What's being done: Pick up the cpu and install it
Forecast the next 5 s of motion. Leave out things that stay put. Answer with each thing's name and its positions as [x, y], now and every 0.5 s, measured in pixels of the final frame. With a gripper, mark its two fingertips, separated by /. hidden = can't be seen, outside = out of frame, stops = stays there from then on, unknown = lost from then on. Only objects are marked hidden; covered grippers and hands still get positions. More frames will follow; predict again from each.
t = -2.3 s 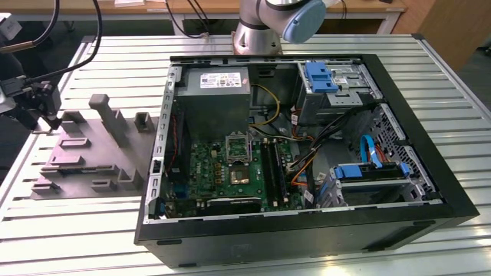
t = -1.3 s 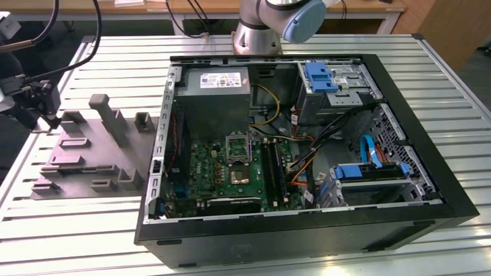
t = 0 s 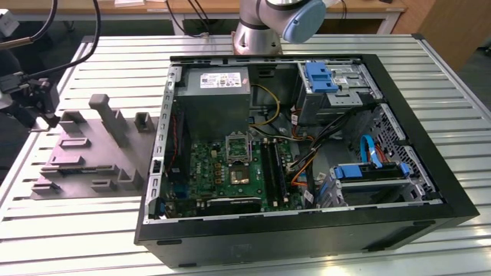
square silver CPU chip: [41, 123] [39, 122] [36, 120] [30, 114] [24, 107] [17, 101] [11, 94] [5, 88] [2, 85] [1, 82] [0, 80]
gripper: [57, 132]/[37, 133] [57, 131]/[36, 132] [54, 128]/[33, 129] [48, 122]/[27, 123] [42, 116]/[20, 117] [36, 109]/[13, 110] [30, 103]/[7, 104] [24, 97]/[0, 98] [19, 91]/outside stops

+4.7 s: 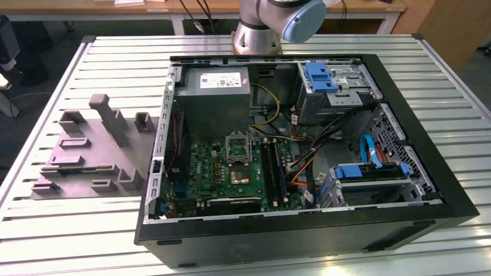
square silver CPU chip: [0, 81] [1, 80] [3, 80] [8, 80] [14, 80] [20, 80] [25, 80] [30, 80] [35, 81] [40, 81] [45, 82]
gripper: [18, 90]/outside [19, 90]/outside [23, 90]/outside [29, 89]/[4, 90] [34, 89]/[9, 90] [39, 89]/[14, 90] [44, 89]/[20, 90] [49, 88]/[25, 89] [55, 88]/[31, 89] [63, 88]/[39, 89] [64, 90]/[40, 91]

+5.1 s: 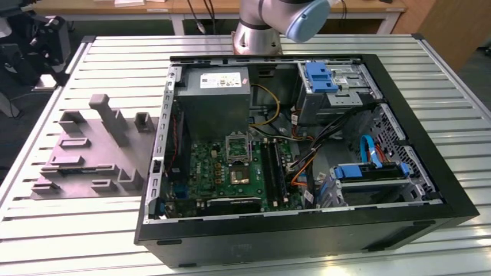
square silver CPU chip: [46, 82] [56, 82] [68, 82] [80, 81] [92, 81] [105, 81] [118, 81] [132, 80] [146, 80] [161, 79] [175, 79]
gripper: [64, 90]/[40, 91] [73, 90]/[48, 92] [86, 90]/[62, 91] [98, 89]/[74, 90] [110, 88]/[86, 89] [122, 88]/[99, 89] [134, 87]/[111, 88] [148, 86]/[124, 87] [163, 85]/[139, 86] [177, 84]/[153, 85] [190, 84]/[166, 85]

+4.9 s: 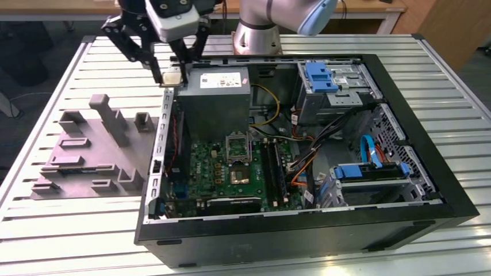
square silver CPU chip: [172, 79] [185, 78] [197, 78] [198, 78] [200, 80] [203, 82] [206, 82] [209, 82] [212, 82] [215, 83] [218, 87]
gripper: [187, 84]/[163, 85] [200, 83]/[177, 84] [211, 82]/[188, 83] [212, 82]/[189, 83] [212, 85]/[189, 86] [218, 86]/[195, 87] [228, 86]/[205, 87] [229, 86]/[205, 87] [229, 86]/[205, 87] [229, 86]/[206, 87] [229, 90]/[205, 91]

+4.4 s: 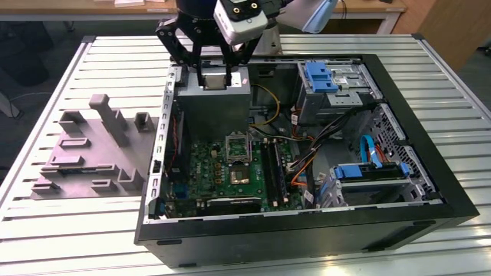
square silver CPU chip: [215, 82] [218, 86] [221, 91] [224, 95] [227, 99] [230, 104] [233, 111] [235, 118] [236, 120] stops
gripper: [229, 86]/[206, 87] [229, 89]/[205, 90] [230, 96]/[206, 97] [239, 99]/[216, 100] [241, 103]/[218, 104] [244, 109]/[221, 111] [247, 114]/[225, 115] [249, 121]/[227, 122] [250, 125]/[228, 126] [250, 128]/[228, 130] [250, 130]/[228, 131]

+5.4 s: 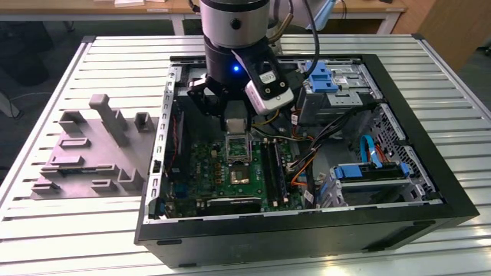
square silver CPU chip: [236, 126] [236, 129] [236, 132] [237, 135] [237, 138] [237, 141] [237, 144] [238, 147] [238, 152] [238, 157] [239, 161]
gripper: [250, 130]/[228, 131] [250, 130]/[228, 131] [251, 133]/[230, 134] [251, 137]/[230, 138] [251, 141]/[230, 142] [251, 144]/[231, 145] [251, 147]/[231, 148] [251, 151]/[231, 153] [251, 155]/[232, 156] [252, 161]/[232, 162] [253, 165]/[234, 166]

